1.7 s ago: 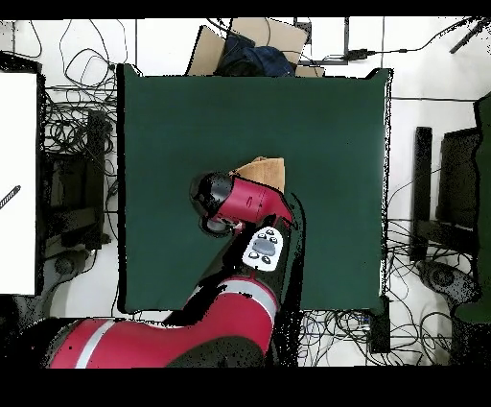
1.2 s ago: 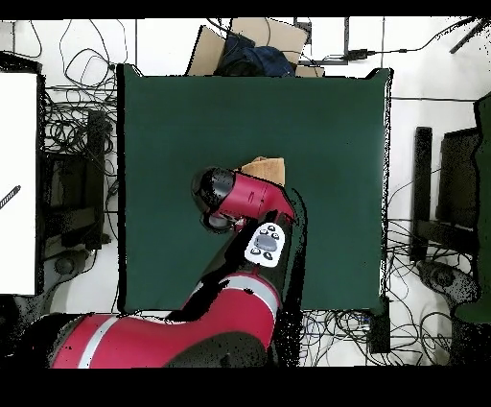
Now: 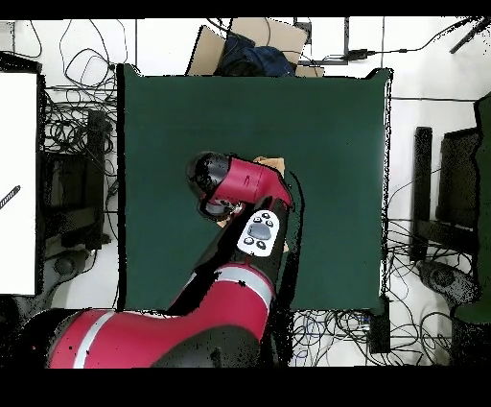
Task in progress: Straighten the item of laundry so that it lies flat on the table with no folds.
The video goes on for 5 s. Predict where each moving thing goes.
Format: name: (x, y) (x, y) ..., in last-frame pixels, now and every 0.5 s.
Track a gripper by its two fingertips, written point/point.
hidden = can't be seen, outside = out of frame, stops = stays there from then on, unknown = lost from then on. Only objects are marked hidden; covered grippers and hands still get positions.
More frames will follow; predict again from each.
gripper: (228, 215)/(228, 215) (231, 213)/(231, 213) (233, 210)/(233, 210) (232, 211)/(232, 211) (228, 210)/(240, 212) (227, 211)/(241, 212) (226, 212)/(240, 213) (220, 208)/(234, 209) (216, 202)/(230, 204) (220, 199)/(235, 200) (219, 197)/(234, 199)

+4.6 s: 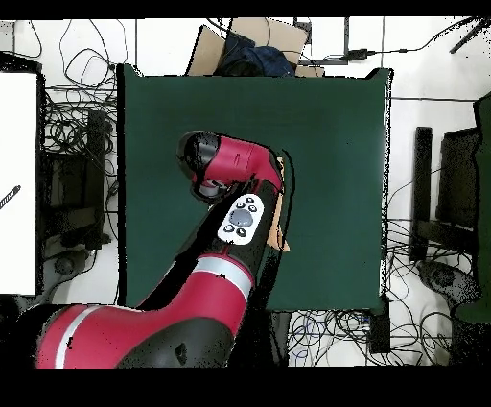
gripper: (220, 198)/(234, 200) (219, 197)/(234, 198) (220, 195)/(234, 197) (219, 194)/(234, 196) (220, 194)/(234, 196) (222, 201)/(235, 204) (223, 206)/(236, 209) (224, 207)/(237, 209) (222, 208)/(235, 211) (223, 212)/(237, 214) (224, 214)/(237, 216)

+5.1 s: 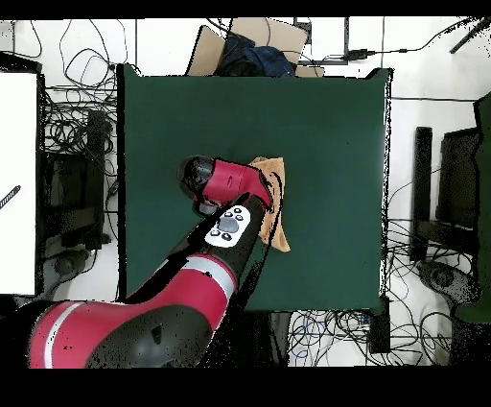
orange towel: (251, 203) (251, 203) (251, 203) (250, 204) (246, 211) (244, 216) (242, 217) (239, 217) stops
gripper: (224, 214)/(237, 216) (231, 215)/(231, 215) (230, 215)/(230, 215) (227, 215)/(227, 215) (224, 224)/(224, 224) (227, 228)/(227, 228) (224, 230)/(224, 230) (219, 230)/(219, 230) (217, 227)/(217, 227) (217, 223)/(217, 223) (217, 221)/(217, 221)

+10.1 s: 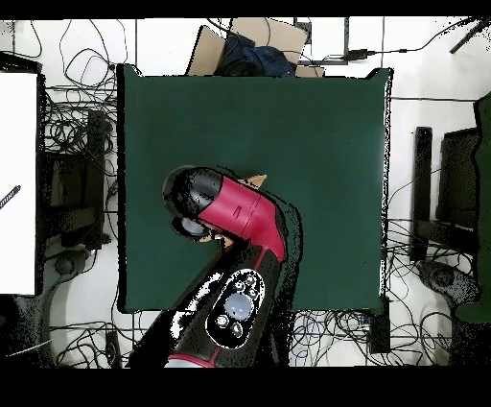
orange towel: (231, 214) (231, 214) (230, 214) (229, 214) (229, 214) (229, 214) (229, 214) (228, 214) (227, 213) (223, 213) (221, 213)

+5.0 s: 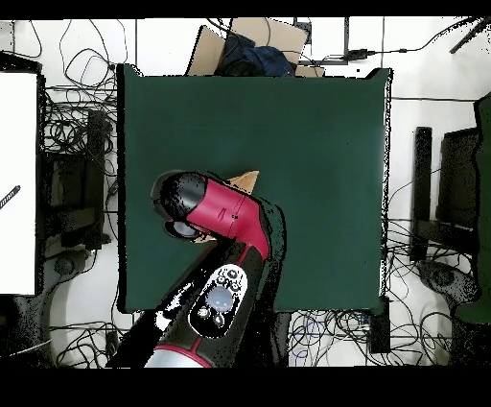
orange towel: (221, 213) (221, 213) (216, 213) (208, 213) stops
gripper: (206, 224)/(206, 224) (206, 224)/(206, 224) (203, 224)/(210, 226) (200, 220)/(215, 226) (201, 220)/(216, 225) (216, 216)/(230, 223) (223, 224)/(236, 232) (218, 230)/(231, 237) (223, 236)/(236, 243) stops

